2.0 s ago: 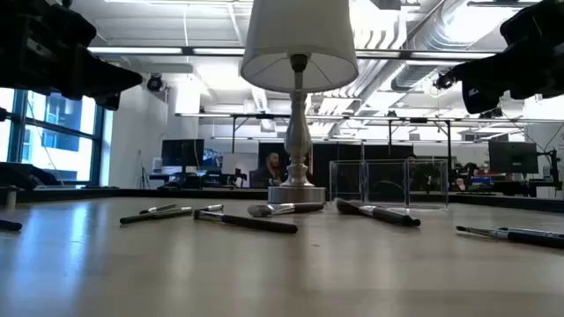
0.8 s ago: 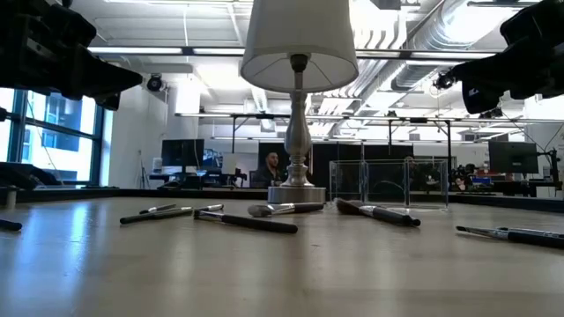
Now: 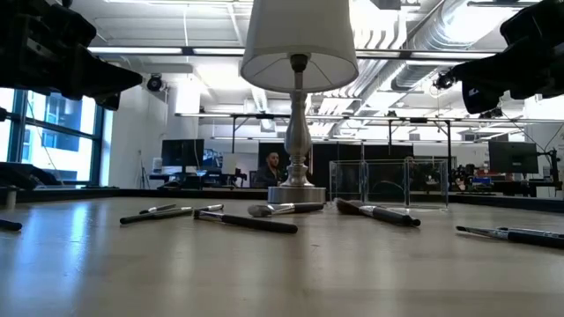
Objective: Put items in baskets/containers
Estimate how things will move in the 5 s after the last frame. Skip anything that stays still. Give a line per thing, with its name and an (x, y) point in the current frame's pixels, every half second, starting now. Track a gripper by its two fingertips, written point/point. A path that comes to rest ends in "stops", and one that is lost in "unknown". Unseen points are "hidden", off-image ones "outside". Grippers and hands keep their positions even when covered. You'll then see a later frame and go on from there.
robot's right gripper: (454, 73)/(454, 73) (454, 73)/(454, 73) (454, 73)/(454, 73) (454, 64)/(453, 64) (440, 44)/(440, 45) (335, 15)/(335, 15) (321, 73)/(321, 73) (363, 151)/(368, 151) (356, 201)/(377, 201) (356, 213)/(377, 213) (359, 228)/(378, 227)

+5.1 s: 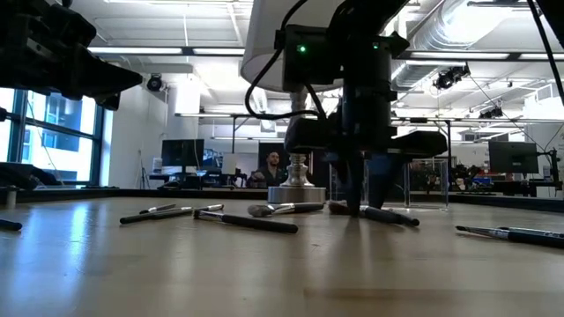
large powder brush: (364, 212) (362, 212) (310, 162) (358, 77) (379, 95) (382, 109) (376, 125) (373, 136) (371, 139) (376, 142) (378, 148)
slim black and silver brush: (397, 217) (412, 217) stops
robot's right gripper: (361, 228)/(376, 228) (354, 218)/(364, 218) (306, 155)/(316, 157) (356, 79)/(362, 83) (384, 91)/(388, 96) (377, 104)/(380, 106) (373, 124)/(379, 126) (369, 128)/(376, 131) (366, 128)/(372, 132) (374, 131)/(379, 134) (374, 134)/(382, 137)

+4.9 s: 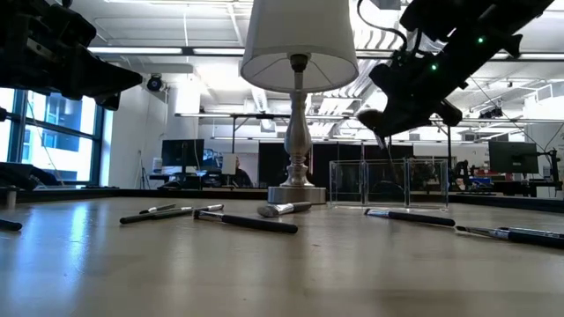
large powder brush: (380, 144) (372, 164) stops
robot's left gripper: (140, 81)/(140, 81) (140, 81)/(140, 81) (140, 81)/(140, 81) (140, 81)/(140, 81) (140, 81)/(140, 81) (140, 81)/(140, 81) (140, 81)/(140, 81) (140, 81)/(140, 81) (137, 69)/(137, 69) (171, 76)/(171, 76) (182, 103)/(182, 103)
robot's right gripper: (375, 133)/(382, 136) (370, 128)/(382, 134) (343, 49)/(349, 67) (310, 56)/(317, 68) (314, 51)/(317, 53) (373, 53)/(374, 54) (395, 62)/(396, 62) (409, 57)/(410, 57) (436, 77)/(436, 77) (488, 118)/(488, 118) (518, 128)/(518, 128)

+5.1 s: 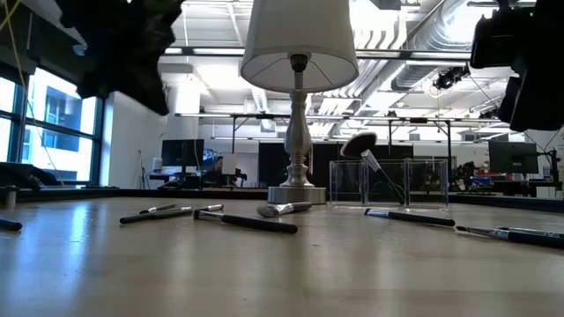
robot's left gripper: (164, 113)/(165, 113) (140, 136)/(140, 136) (158, 127)/(158, 127) (159, 126)/(159, 126) (93, 138)/(93, 138) outside outside outside outside outside/(4, 210) outside/(10, 204)

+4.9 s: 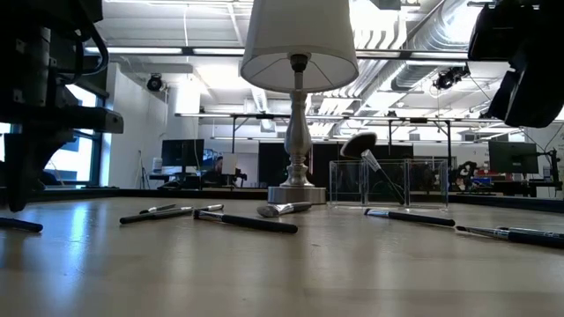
long thin black brush: (9, 223) (9, 223) hidden hidden (24, 209) (60, 209) (70, 220) (70, 220) (69, 220) (69, 219) (79, 210)
slim black and silver brush: (156, 215) (156, 215) (156, 215) (156, 215) (156, 215) (158, 215) (160, 215) (160, 215) (167, 216) (178, 217) (181, 217)
robot's left gripper: outside/(11, 208) outside outside outside outside (128, 159)/(128, 159) (132, 134)/(132, 134) (152, 157)/(158, 155) (152, 199)/(162, 198) (147, 215)/(157, 215) (150, 213)/(151, 213)
robot's right gripper: (514, 122)/(514, 122) (514, 122)/(514, 122) (515, 122)/(515, 122) (515, 122)/(515, 122) (513, 122)/(513, 122) (507, 123)/(507, 123) (497, 123)/(497, 123) (494, 123)/(494, 123) stops

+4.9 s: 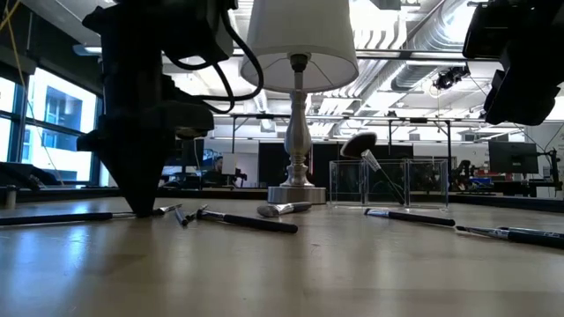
long thin black brush: (70, 217) (111, 180) hidden hidden hidden (344, 94) (362, 98) (368, 95) (366, 100) (362, 116) (362, 173)
silver lamp with white shade: (299, 99) (299, 99) (299, 99) (299, 99) (299, 99) (302, 99) (317, 98) (314, 97) (299, 98) stops
robot's left gripper: (149, 215)/(150, 216) (192, 140)/(192, 140) (248, 43)/(248, 43) (278, 28)/(278, 28) (316, 57)/(316, 57) (343, 53)/(343, 53) (359, 67)/(359, 67) stops
robot's right gripper: (492, 120)/(492, 120) (493, 121)/(493, 121) (493, 121)/(493, 121) (483, 121)/(483, 121) (500, 127)/(500, 127) (486, 123)/(486, 123) (480, 123)/(480, 123) stops

